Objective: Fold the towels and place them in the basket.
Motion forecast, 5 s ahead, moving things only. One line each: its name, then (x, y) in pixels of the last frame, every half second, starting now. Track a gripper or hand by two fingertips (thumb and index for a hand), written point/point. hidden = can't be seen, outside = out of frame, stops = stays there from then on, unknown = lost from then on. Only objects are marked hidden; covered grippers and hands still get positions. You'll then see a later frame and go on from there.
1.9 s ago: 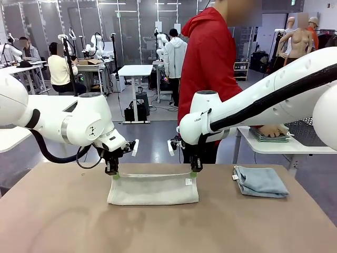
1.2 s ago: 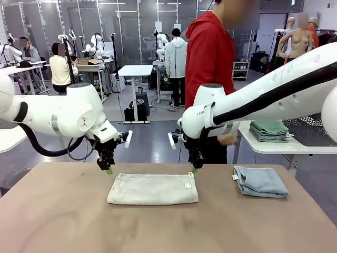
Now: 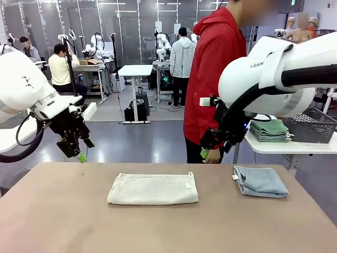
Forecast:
stack of green towels: (269, 131) (269, 131) (266, 127) (263, 123) (268, 105) (274, 88) hidden hidden hidden hidden hidden
dark plastic basket: (309, 125) (280, 111) hidden hidden hidden (264, 107) stops
hand on the left: (219, 158)/(216, 164) (248, 154)/(245, 159) (257, 142)/(256, 147) (262, 128)/(262, 133) (274, 103)/(276, 105) (285, 81)/(289, 79) outside outside outside outside outside
hand on the right: outside outside outside outside outside (246, 98)/(255, 93) outside outside outside (247, 99)/(254, 95) (242, 103)/(247, 100)
robot's left gripper: (84, 161)/(92, 147) (82, 157)/(90, 143) (76, 148)/(85, 136) stops
robot's right gripper: (224, 151)/(204, 156) (222, 164)/(196, 158) (225, 163)/(199, 158) (225, 165)/(199, 162) (214, 179)/(191, 178) (212, 186)/(189, 186) (207, 186)/(185, 184) (203, 189)/(183, 187) (201, 190)/(185, 188) (198, 190)/(187, 189) (195, 190)/(189, 189)

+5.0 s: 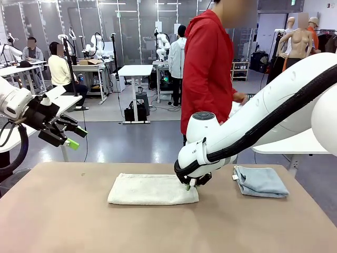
white towel: (154, 189) (155, 189) (171, 190) (185, 190) (176, 190) (166, 190) stops
hand on the left: outside outside outside (210, 134)/(205, 140) (179, 134)/(176, 138) (144, 138)/(142, 143) (134, 139)/(132, 143) (148, 134)/(146, 139) outside (160, 140)/(158, 144) (157, 140)/(156, 144)
hand on the right: (242, 103)/(247, 100) outside outside outside outside outside (196, 144)/(196, 147) outside (208, 141)/(207, 145) stops
robot's right gripper: (195, 190)/(189, 189) (193, 189)/(191, 189) (208, 187)/(206, 187) (221, 177)/(219, 177) (186, 168)/(184, 168) (161, 172)/(159, 172) (160, 176)/(154, 176) (161, 173)/(147, 173) (168, 166)/(147, 165) (192, 163)/(168, 158) (194, 165)/(170, 159)

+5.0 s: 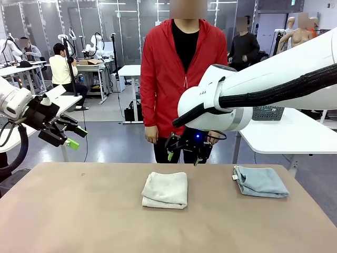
robot's right gripper: (194, 165)/(170, 159) (193, 165)/(170, 159) (193, 165)/(170, 159) (198, 176)/(176, 168) (194, 183)/(173, 174) (195, 191)/(175, 182) (192, 194)/(173, 186) (187, 194)/(172, 188) (180, 193)/(175, 191) (177, 192)/(175, 191) (177, 192)/(176, 191)

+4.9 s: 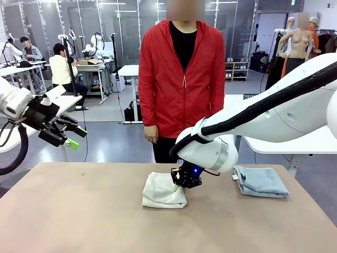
white towel: (164, 190) (166, 189) (201, 176) (233, 164) (246, 161) (251, 160) (251, 160) (256, 164) (262, 168) (265, 173) (266, 175)
robot's right gripper: (177, 191)/(176, 191) (178, 188)/(177, 187) (205, 164)/(204, 164) (235, 152)/(233, 151) (253, 148)/(252, 148) (254, 149)/(253, 149) (254, 149)/(252, 148) (259, 153)/(258, 153) (273, 162)/(272, 162) (277, 169)/(274, 168) (282, 171)/(273, 167)

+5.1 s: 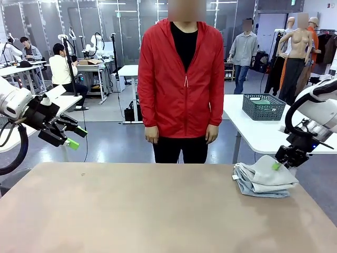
white towel: (266, 175) (267, 177) (267, 177) (267, 177) (267, 177) (266, 177) (255, 162) (262, 99) (263, 98) (262, 101) (262, 101)
light blue towel: (261, 182) (261, 182) (261, 182) (261, 182) (261, 182) (261, 182) (251, 169) (261, 105) (263, 103) (263, 106) (263, 106)
hand on the left: (158, 140)/(157, 143) (162, 139)/(161, 143) (171, 137)/(169, 141) (174, 138)/(173, 142) (168, 146)/(166, 151) (159, 155)/(157, 160) (156, 161)/(153, 167) (194, 157)/(191, 162) (221, 140)/(216, 146) (216, 143)/(220, 146) (219, 147)/(225, 149)
hand on the right: (206, 139)/(207, 143) (210, 141)/(210, 145) (214, 141)/(214, 146) (215, 143)/(215, 147) (231, 152)/(237, 155) (252, 164)/(265, 165) (254, 151)/(266, 152) (259, 90)/(257, 92) (260, 88)/(264, 86) (241, 98)/(245, 95) outside
robot's right gripper: (286, 172)/(274, 167) (293, 168)/(277, 165) (294, 122)/(273, 119) (299, 115)/(275, 117) (301, 112)/(277, 113) stops

